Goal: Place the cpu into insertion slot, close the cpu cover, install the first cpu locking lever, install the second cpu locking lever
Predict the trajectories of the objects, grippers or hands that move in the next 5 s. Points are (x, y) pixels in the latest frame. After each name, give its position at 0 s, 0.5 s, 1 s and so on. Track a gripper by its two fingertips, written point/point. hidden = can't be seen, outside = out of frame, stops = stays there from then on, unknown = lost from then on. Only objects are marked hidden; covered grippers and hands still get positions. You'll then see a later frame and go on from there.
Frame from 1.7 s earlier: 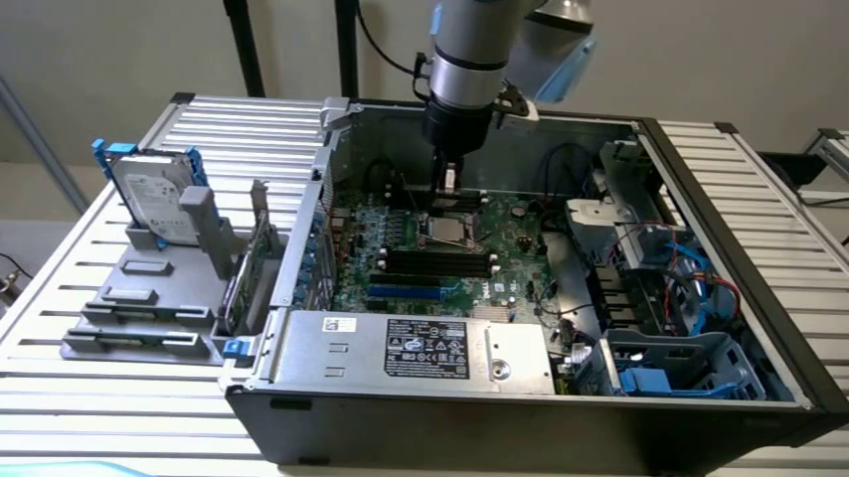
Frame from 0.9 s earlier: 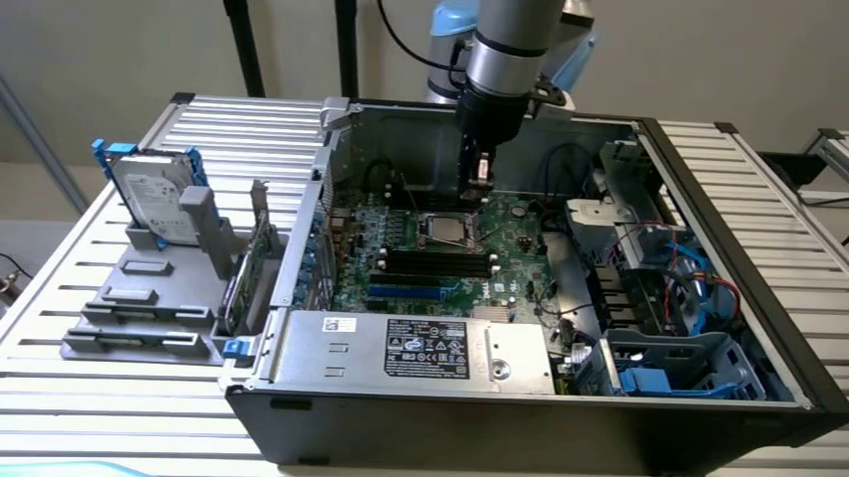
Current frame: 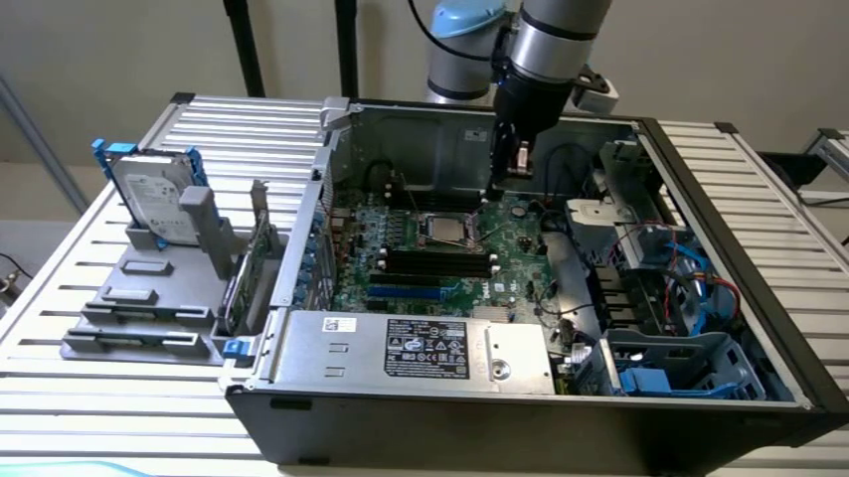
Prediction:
gripper: (492, 202)/(492, 201) (510, 202)/(510, 202) (525, 205)/(525, 205) (527, 210)/(527, 210) (527, 211)/(527, 210) (526, 212)/(526, 212) (524, 218)/(524, 217) (522, 221)/(522, 221) (514, 221)/(514, 220) (505, 220)/(505, 219) (495, 219)/(495, 219)

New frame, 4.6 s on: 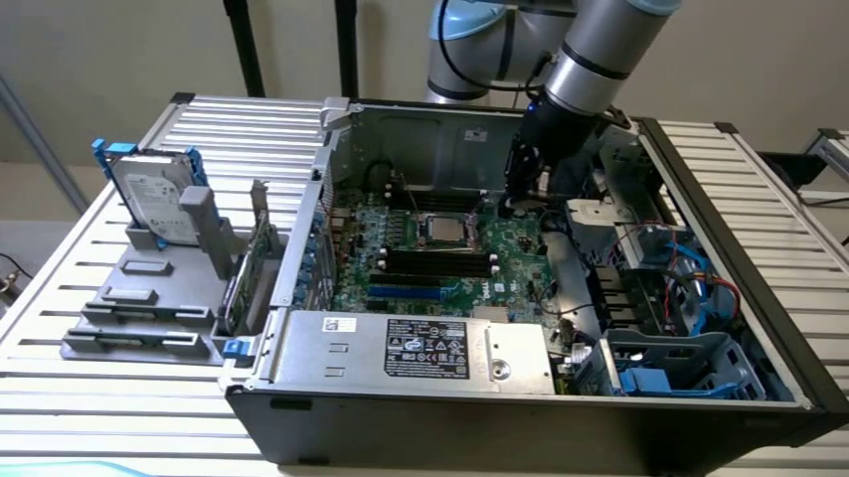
first metal cpu locking lever: (484, 229) (478, 225) (472, 223) (468, 224) (465, 225) (461, 226) (456, 230) (452, 233) (450, 236) stops
gripper: (503, 219)/(503, 219) (493, 219)/(493, 219) (483, 218)/(483, 218) (473, 218)/(473, 218) (463, 218)/(463, 218) (452, 218)/(452, 218) (436, 219)/(436, 219) (430, 221)/(430, 221) (424, 224)/(424, 224) stops

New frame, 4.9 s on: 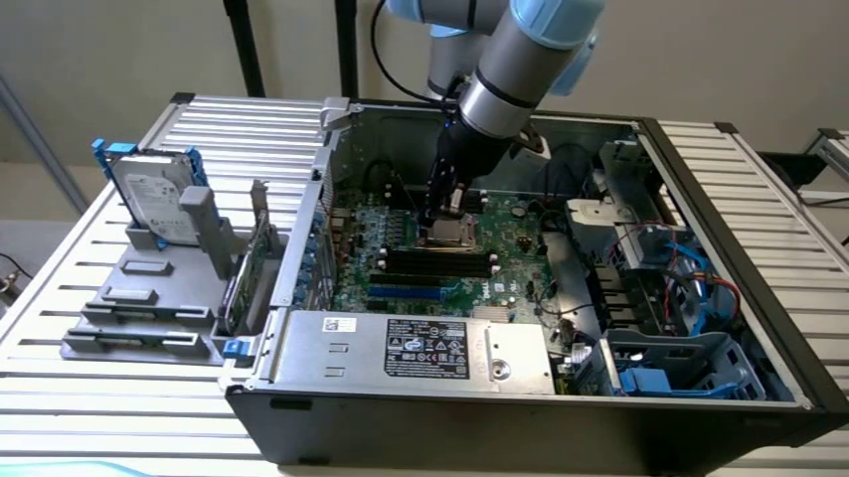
gripper: (423, 228)/(423, 227) (422, 231)/(422, 231) (420, 235)/(420, 235) (420, 236)/(420, 236) (411, 226)/(411, 225) (397, 225)/(397, 224) (393, 225)/(393, 225) stops

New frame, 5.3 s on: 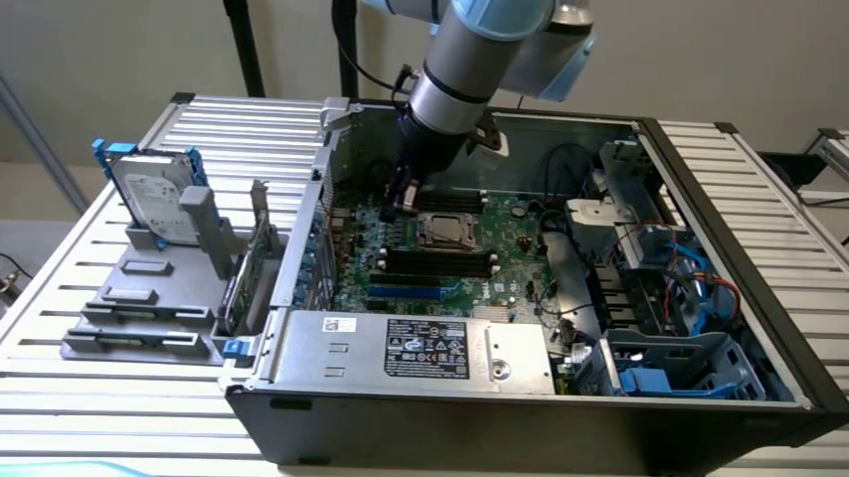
gripper: (385, 223)/(385, 222) (384, 218)/(384, 217) (384, 212)/(384, 212) (385, 209)/(385, 208) (386, 206)/(386, 205) (386, 201)/(387, 200) (386, 195)/(387, 194) (387, 189)/(387, 188) (389, 186)/(389, 185) (392, 184)/(393, 184) (396, 184)/(396, 184)

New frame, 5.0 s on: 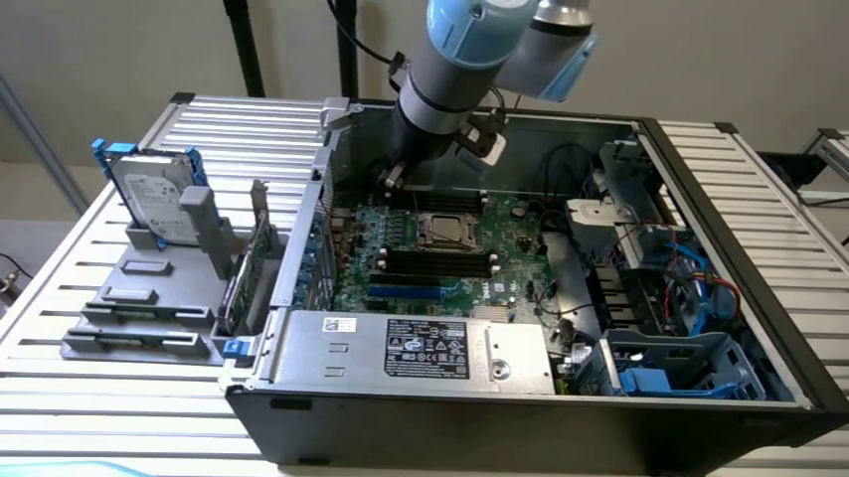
second metal cpu locking lever: (414, 195) (417, 195) (421, 195) (427, 197) (434, 200) stops
gripper: (396, 184)/(396, 184) (401, 184)/(401, 184) (407, 183)/(408, 182) (416, 183)/(416, 183) (420, 184)/(420, 183) (422, 187)/(422, 187) (422, 192)/(422, 191) (421, 197)/(421, 196) stops

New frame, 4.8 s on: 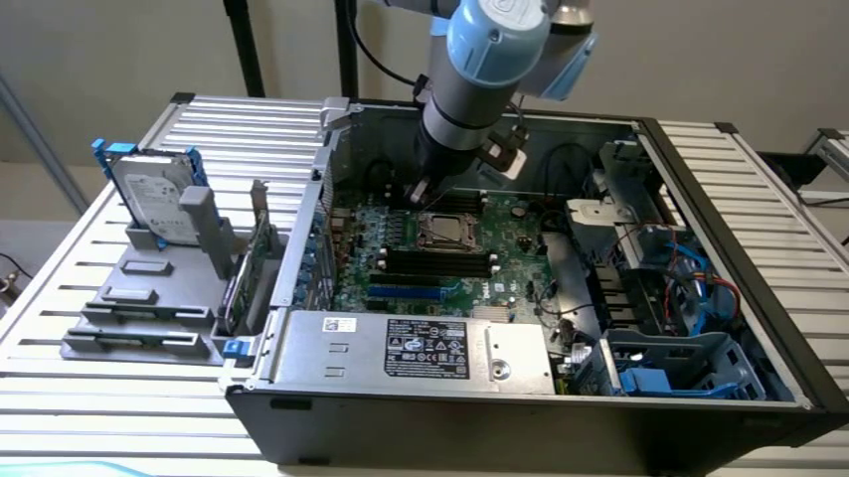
gripper: (421, 202)/(421, 202) (421, 204)/(421, 204) (421, 204)/(421, 204) (421, 205)/(421, 205) (421, 206)/(421, 206) (422, 207)/(423, 206) (425, 207)/(425, 207) (429, 208)/(429, 208) (432, 209)/(433, 208) stops

